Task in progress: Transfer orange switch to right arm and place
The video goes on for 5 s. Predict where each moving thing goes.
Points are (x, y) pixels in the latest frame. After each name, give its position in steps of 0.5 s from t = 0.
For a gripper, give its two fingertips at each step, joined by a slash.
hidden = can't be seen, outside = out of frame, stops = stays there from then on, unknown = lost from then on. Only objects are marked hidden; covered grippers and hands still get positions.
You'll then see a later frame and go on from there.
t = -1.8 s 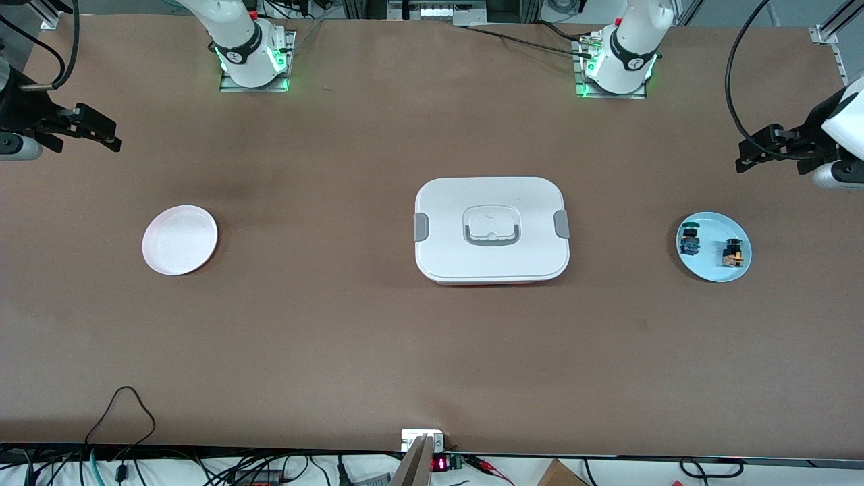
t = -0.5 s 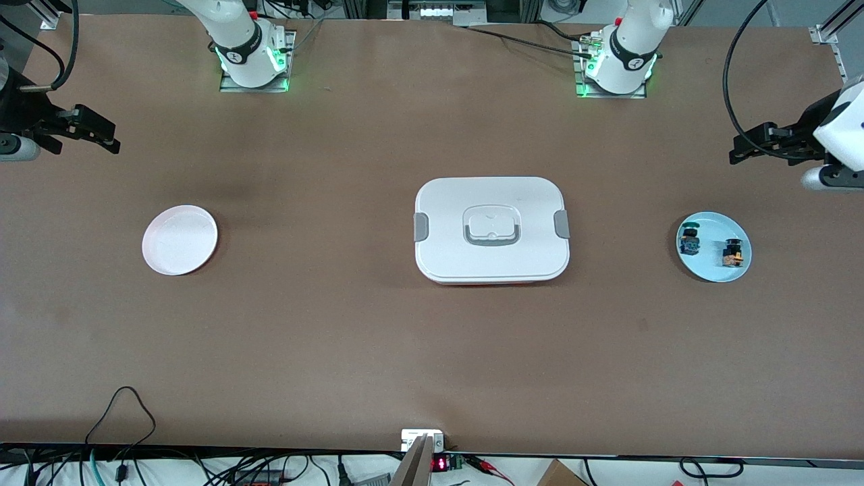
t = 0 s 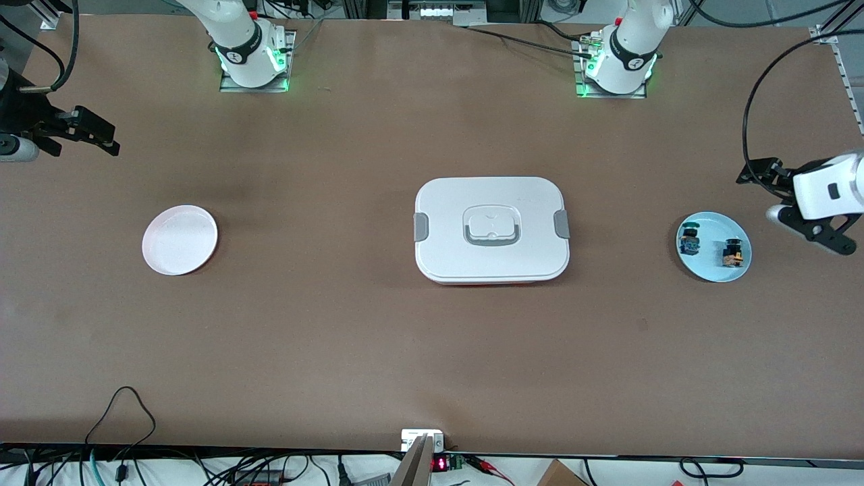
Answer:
robot's left gripper: (740, 178)/(782, 200) (750, 200)/(772, 233) (761, 229)/(765, 266) (752, 232)/(750, 268) (743, 233)/(741, 266) (738, 233)/(737, 267) (736, 235)/(736, 268) (733, 236)/(735, 269) (733, 237)/(734, 269) (735, 243)/(736, 267) (736, 246)/(736, 271)

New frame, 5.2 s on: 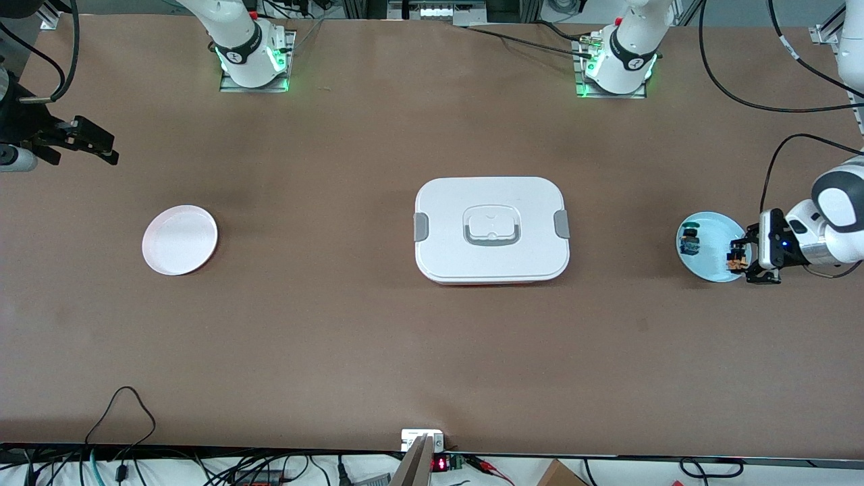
orange and black switch: (737, 257) (690, 245) (617, 231) (521, 209) (401, 169) (328, 149) (309, 141) (307, 144) stops
robot's left gripper: (735, 245)/(735, 271) (692, 232)/(690, 260) (618, 212)/(611, 245) (534, 192)/(522, 230) (400, 146)/(389, 186) (328, 130)/(323, 172) (308, 123)/(305, 166) (302, 126)/(302, 169) stops
robot's right gripper: (62, 166)/(114, 165) (60, 166)/(112, 166) (109, 161)/(147, 155) (166, 158)/(188, 145) (224, 149)/(224, 135) (240, 159)/(225, 150) (257, 170)/(237, 168) (283, 157)/(267, 153) (290, 156)/(274, 153) (296, 158)/(280, 155) (307, 158)/(294, 155)

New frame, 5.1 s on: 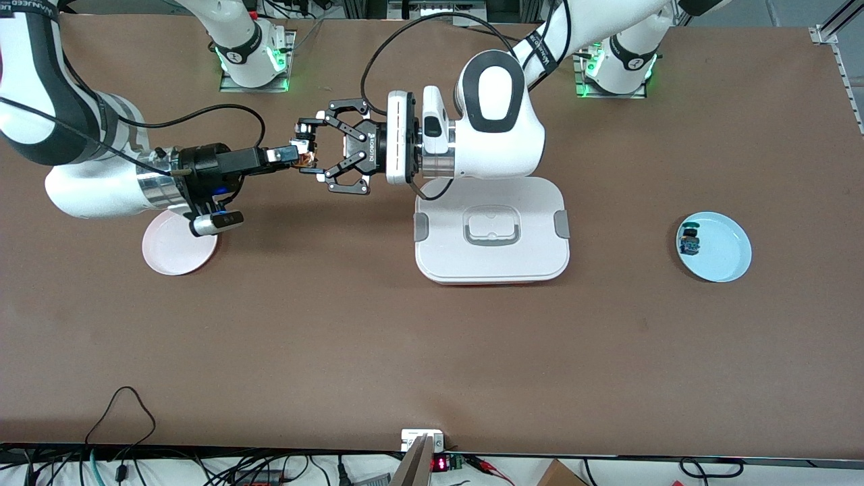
orange and black switch: (304, 146) (304, 146) (302, 144) (302, 144) (302, 143) (301, 140) (292, 140) (267, 142) (247, 149) (217, 159) (187, 177)
robot's left gripper: (299, 128)/(299, 172) (299, 130)/(300, 173) (297, 128)/(297, 171) (296, 127)/(297, 171) (303, 128)/(304, 182) (366, 181)/(370, 242) (544, 274)/(553, 336) (747, 332)/(780, 382) (837, 328)/outside (863, 287)/outside (792, 207)/outside
robot's right gripper: (310, 158)/(298, 155) (315, 156)/(306, 154) (315, 149)/(310, 148) (314, 149)/(310, 147) (315, 150)/(310, 148) (315, 145)/(310, 142) (305, 142)/(300, 139) (278, 148)/(274, 144) (270, 148)/(272, 144) (232, 156)/(239, 149) (182, 185)/(191, 175)

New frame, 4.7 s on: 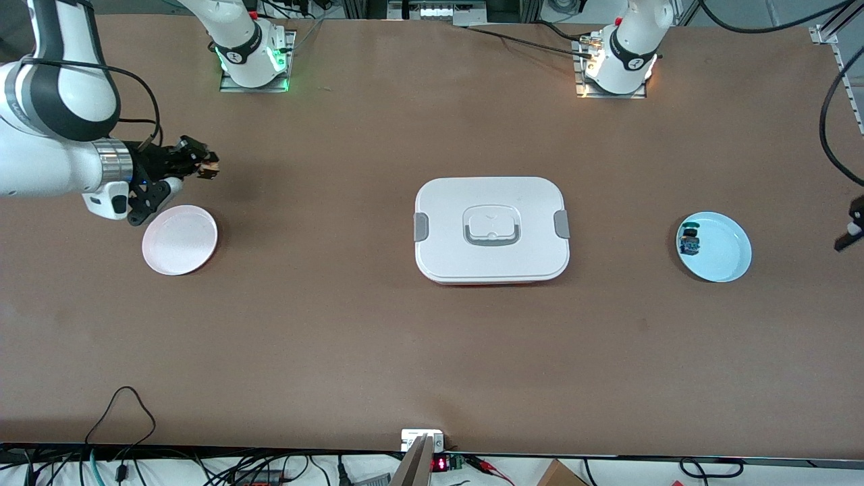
orange and black switch: (205, 163) (174, 187) (166, 208) (168, 222) (170, 228) (171, 233) (175, 237) stops
robot's left gripper: (841, 251)/outside (734, 174)/(802, 196) (730, 181)/(785, 183) (704, 185)/(756, 186) (728, 198)/(778, 203) (736, 199)/(791, 203) (762, 194)/(819, 196) (783, 194)/(841, 194) (786, 199)/(848, 198) stops
robot's right gripper: (208, 169)/(217, 160) (168, 197)/(178, 186) (164, 218)/(171, 205) (167, 232)/(172, 219) (170, 240)/(174, 228) (170, 245)/(174, 233) (175, 251)/(179, 239) (176, 250)/(180, 238) (163, 257)/(173, 230) (140, 258)/(162, 225) (145, 244)/(175, 216)

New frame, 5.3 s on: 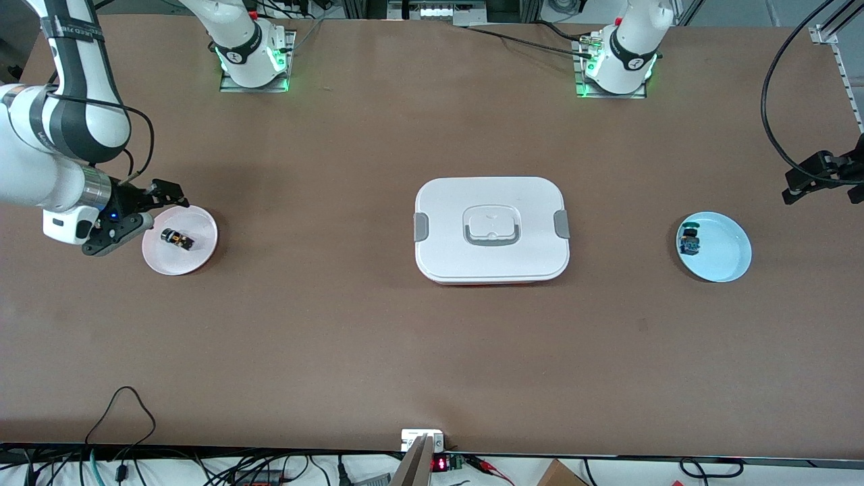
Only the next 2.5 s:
robot's right gripper: (153, 228)/(186, 208) (157, 198)/(196, 190) (88, 189)/(141, 186) (62, 184)/(115, 182) (71, 173)/(120, 174) (52, 151)/(104, 153)

